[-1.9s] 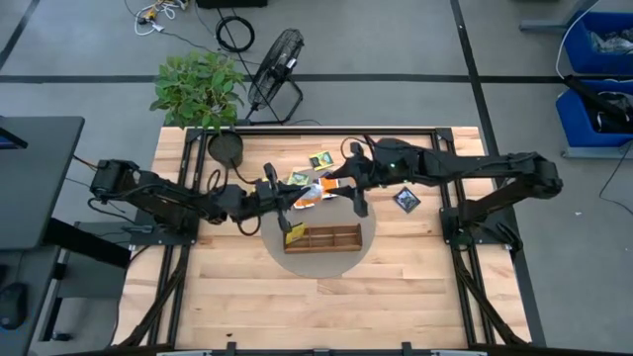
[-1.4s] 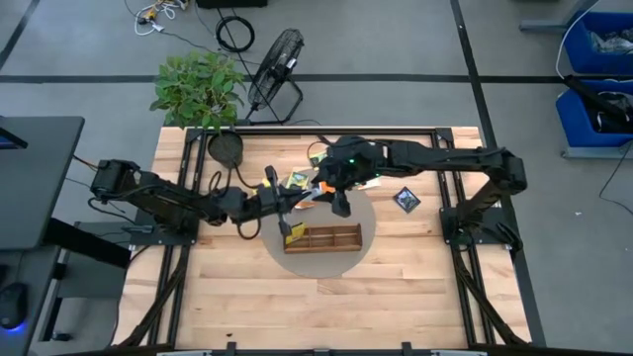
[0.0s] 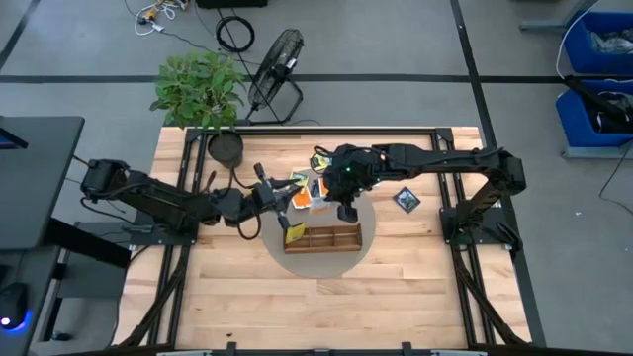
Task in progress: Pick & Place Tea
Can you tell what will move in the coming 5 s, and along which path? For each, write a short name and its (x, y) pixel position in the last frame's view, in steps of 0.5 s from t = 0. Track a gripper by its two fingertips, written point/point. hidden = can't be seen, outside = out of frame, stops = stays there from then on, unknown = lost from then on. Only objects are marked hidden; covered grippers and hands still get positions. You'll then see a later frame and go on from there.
orange and white tea packet: (319, 205) (322, 219) (320, 228) stops
robot's right gripper: (325, 201)/(325, 201) (326, 214)/(326, 214) (325, 226)/(325, 226) (328, 222)/(328, 222) (327, 221)/(328, 218) (326, 223)/(328, 214) (377, 190)/(382, 182) (397, 200)/(409, 190) (401, 194)/(416, 183) (401, 205)/(415, 197) (404, 202)/(410, 198)

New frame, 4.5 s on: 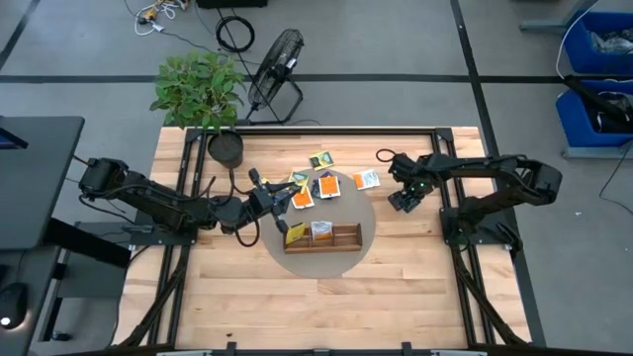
dark blue tea packet: (407, 200) (405, 198) (390, 185) (351, 158) (329, 151) (313, 149) (306, 154) (302, 157) (301, 159) (305, 169) (304, 175)
robot's left gripper: (296, 182)/(299, 189) (296, 182)/(299, 189) (296, 182)/(299, 189) (295, 180)/(301, 190) (296, 176)/(305, 195) (295, 166)/(305, 184) (295, 161)/(305, 177) (298, 165)/(304, 175) (301, 169)/(301, 170) (303, 179)/(303, 179) (294, 183)/(294, 183)
robot's right gripper: (401, 205)/(415, 197) (404, 202)/(410, 198) (392, 185)/(392, 185) (353, 164)/(354, 163) (325, 154)/(325, 154) (310, 156)/(310, 156) (306, 160)/(306, 160) (301, 163)/(302, 162) (301, 165)/(301, 165) (302, 171)/(306, 163) (323, 172)/(328, 155)

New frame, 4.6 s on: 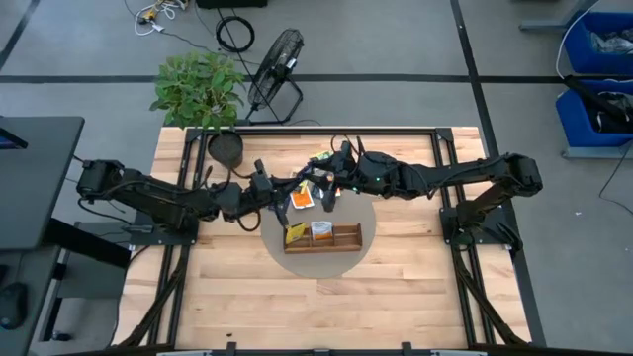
dark blue tea packet: (306, 172) (304, 176) (302, 180) (303, 182) (303, 180) (303, 181) (305, 181) (331, 185) (343, 216) (346, 219) (347, 222)
robot's right gripper: (304, 172)/(308, 162) (325, 175)/(330, 158) (320, 182)/(323, 164) (315, 179)/(316, 164) (309, 183)/(309, 167) (308, 178)/(308, 171) (311, 174)/(311, 174) (336, 183)/(336, 183) (348, 211)/(348, 211) (352, 218)/(352, 218) (352, 218)/(352, 218)

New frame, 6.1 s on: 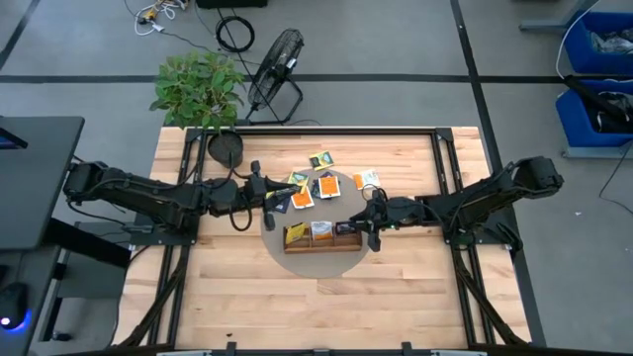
orange and white tea packet: (366, 179) (366, 179) (366, 179) (366, 179) (367, 178) (366, 175) (359, 163) (333, 169) (316, 175) (305, 180) (301, 182)
robot's left gripper: (294, 185)/(296, 192) (294, 184)/(296, 191) (294, 188)/(296, 194) (296, 191)/(298, 197) (297, 191)/(299, 198) (297, 191)/(299, 198) (297, 179)/(299, 185) (296, 172)/(298, 177) stops
robot's right gripper: (349, 225)/(350, 219) (359, 178)/(364, 172) (366, 177)/(377, 170) (370, 184)/(382, 177) (373, 183)/(379, 179) (374, 178)/(374, 178) (367, 166)/(367, 166) (343, 167)/(343, 167) (317, 177)/(317, 177) (308, 182)/(308, 182) (307, 183)/(307, 183)

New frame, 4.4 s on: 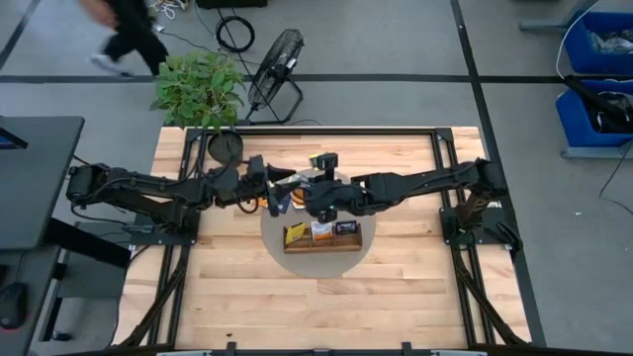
orange and white tea packet: (306, 180) (301, 182) (301, 182) (303, 185) (304, 185) (304, 180) (305, 178) (301, 185) (292, 199) (289, 205) (289, 205)
robot's left gripper: (296, 171)/(301, 181) (297, 170)/(301, 181) (299, 178)/(300, 178) (299, 183)/(299, 184) (299, 183)/(299, 183) (298, 181)/(298, 181) (298, 182)/(298, 182) (299, 186)/(300, 187) (298, 184)/(300, 189) (298, 186)/(298, 187) (282, 170)/(286, 178)
robot's right gripper: (309, 180)/(309, 180) (307, 183)/(307, 183) (308, 185)/(308, 182) (317, 188)/(319, 170) (304, 190)/(305, 174) (305, 182)/(306, 170) (306, 177)/(306, 176) (315, 178)/(315, 178) (320, 181)/(320, 179) (320, 185)/(320, 177) (333, 206)/(333, 196)

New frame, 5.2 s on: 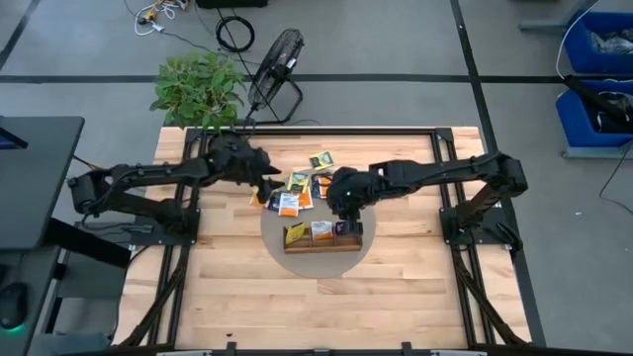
orange and white tea packet: (289, 205) (289, 205) (289, 205) (289, 205) (290, 205) (292, 203) (292, 199) (292, 195) (295, 190) stops
robot's left gripper: (281, 174)/(286, 186) (286, 182)/(290, 194) (285, 183)/(289, 195) (287, 186)/(289, 199) (287, 187)/(290, 200) (290, 189)/(292, 200) (290, 195)/(291, 195) (292, 188)/(292, 188) (291, 179)/(291, 179) stops
robot's right gripper: (333, 213)/(333, 204) (333, 219)/(332, 209) (331, 219)/(330, 210) (330, 219)/(329, 210) (329, 220)/(328, 211) (329, 220)/(328, 211) (328, 219)/(327, 210) (328, 218)/(327, 208) (324, 210)/(324, 200) (318, 198)/(319, 189) (308, 193)/(309, 175)

